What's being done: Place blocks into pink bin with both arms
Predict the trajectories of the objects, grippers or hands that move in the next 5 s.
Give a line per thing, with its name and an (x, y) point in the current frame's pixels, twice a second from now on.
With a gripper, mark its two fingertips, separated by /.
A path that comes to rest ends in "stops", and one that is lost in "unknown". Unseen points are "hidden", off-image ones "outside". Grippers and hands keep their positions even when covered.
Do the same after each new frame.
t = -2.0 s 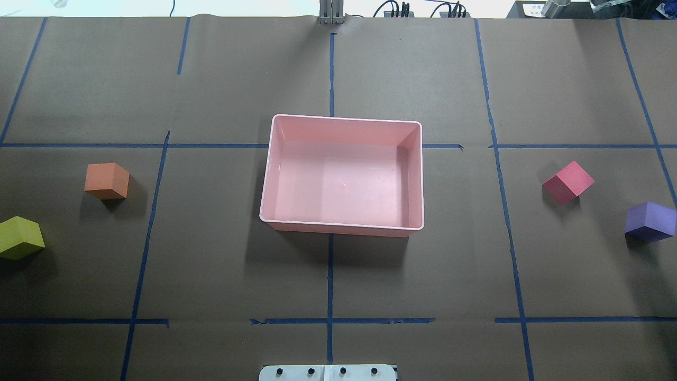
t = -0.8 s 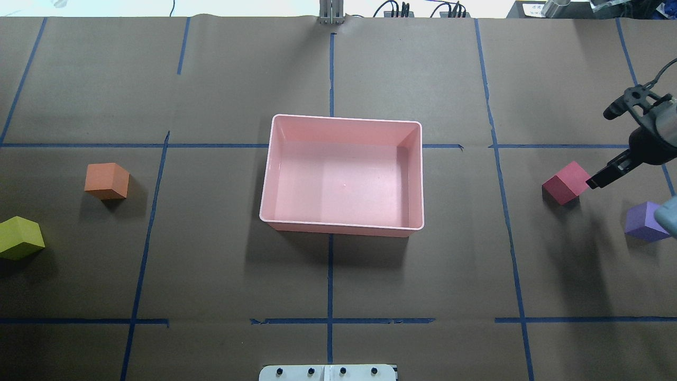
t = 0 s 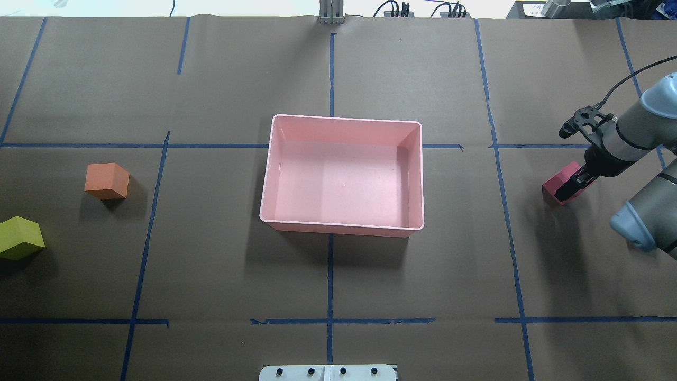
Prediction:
red block: (568, 183) (561, 179) (516, 145) (443, 144) (401, 168) (394, 152) stops
robot's left gripper: outside outside outside outside outside outside outside/(16, 159) (18, 165)/(59, 167) (53, 180)/(94, 178) (75, 182)/(114, 181) (89, 187)/(125, 186)
robot's right gripper: (558, 197)/(583, 178) (549, 187)/(566, 174) (507, 146)/(530, 137) (430, 144)/(459, 146) (389, 147)/(431, 158) (393, 135)/(438, 145) (454, 114)/(498, 115) (552, 109)/(591, 100) (642, 127)/(676, 112) (673, 137)/outside (674, 138)/outside

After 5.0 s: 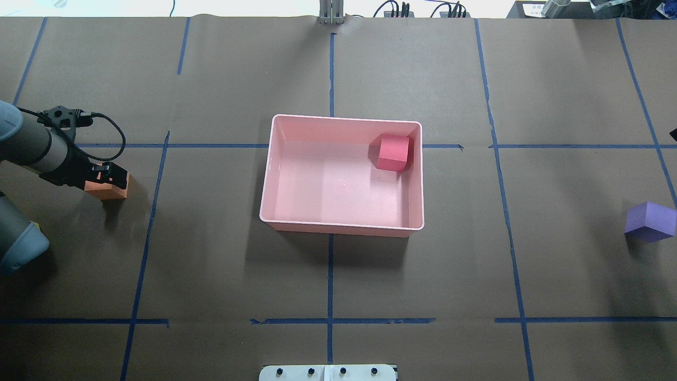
orange block: (107, 181) (120, 175) (165, 160) (228, 164) (291, 188) (328, 208) stops
robot's left gripper: (88, 187)/(124, 186) (106, 184)/(130, 184) (148, 162)/(174, 159) (231, 171)/(258, 163) (275, 190)/(312, 178) (240, 200)/(285, 193) (219, 203)/(266, 202) stops
robot's right gripper: (674, 138)/outside (674, 138)/outside outside outside outside outside (661, 202)/outside (656, 224)/(675, 195) (661, 228)/(674, 196) (660, 229)/(672, 196) (650, 231)/(662, 200)

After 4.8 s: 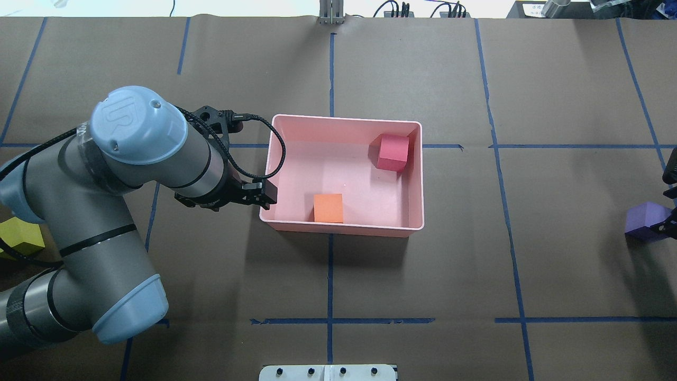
purple block: (651, 222) (651, 222) (651, 222) (642, 220) (617, 214) (564, 183) (472, 176) (385, 197) (368, 199) (381, 190) (392, 182)
robot's left gripper: (220, 207)/(266, 205) (220, 207)/(266, 206) (220, 207)/(266, 206) (212, 198)/(258, 199) (173, 160)/(217, 171) (80, 123)/(120, 141) (9, 127)/(45, 147) outside/(30, 163) outside/(24, 169) outside outside
robot's right gripper: (654, 230)/(667, 198) (644, 233)/(655, 202) (641, 232)/(649, 210) (637, 234)/(646, 215) (604, 219)/(621, 208) (545, 180)/(570, 181) (440, 169)/(472, 174) (367, 189)/(405, 197) (360, 187)/(408, 196) (399, 174)/(448, 177) (445, 164)/(493, 159)

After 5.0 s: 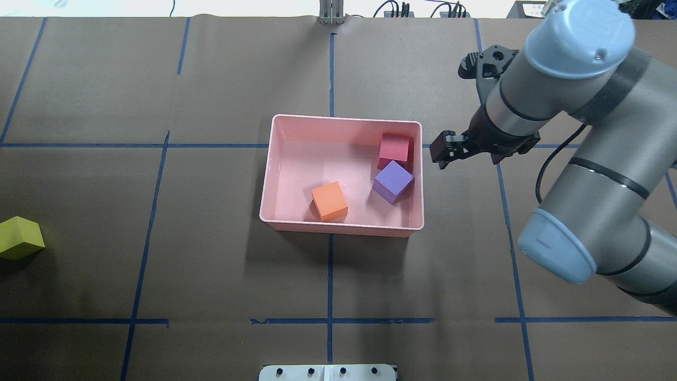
yellow block: (19, 238) (19, 238) (19, 238) (19, 238) (19, 238) (19, 238) (19, 237) (21, 235) (30, 215) (58, 170) (111, 128)
robot's left gripper: outside outside outside/(2, 232) outside outside/(3, 248) outside/(8, 253) (7, 223)/(20, 253) (13, 228)/(24, 251) (26, 219)/(35, 237) (42, 164)/(58, 181) (115, 128)/(141, 136)
robot's right gripper: (442, 164)/(490, 160) (469, 168)/(516, 159) (475, 170)/(522, 161) (478, 172)/(525, 164) (481, 175)/(528, 166) (482, 175)/(529, 166) (482, 175)/(529, 166) (483, 176)/(529, 167) (492, 172)/(538, 160) (518, 158)/(562, 144) (584, 157)/(625, 138)

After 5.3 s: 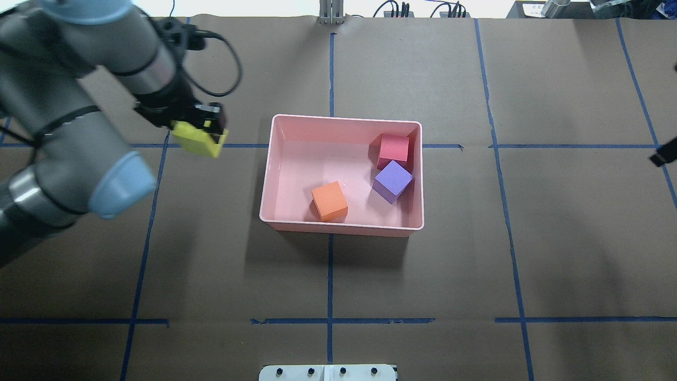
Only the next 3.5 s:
yellow block: (199, 138) (295, 139) (330, 165) (341, 165) (351, 165) (362, 165) stops
robot's left gripper: (187, 136)/(215, 140) (279, 139)/(308, 140) (293, 140)/(336, 141) (239, 128)/(281, 134) (107, 82)/(145, 96) outside outside outside
robot's right gripper: (652, 162)/outside outside outside outside outside outside outside outside

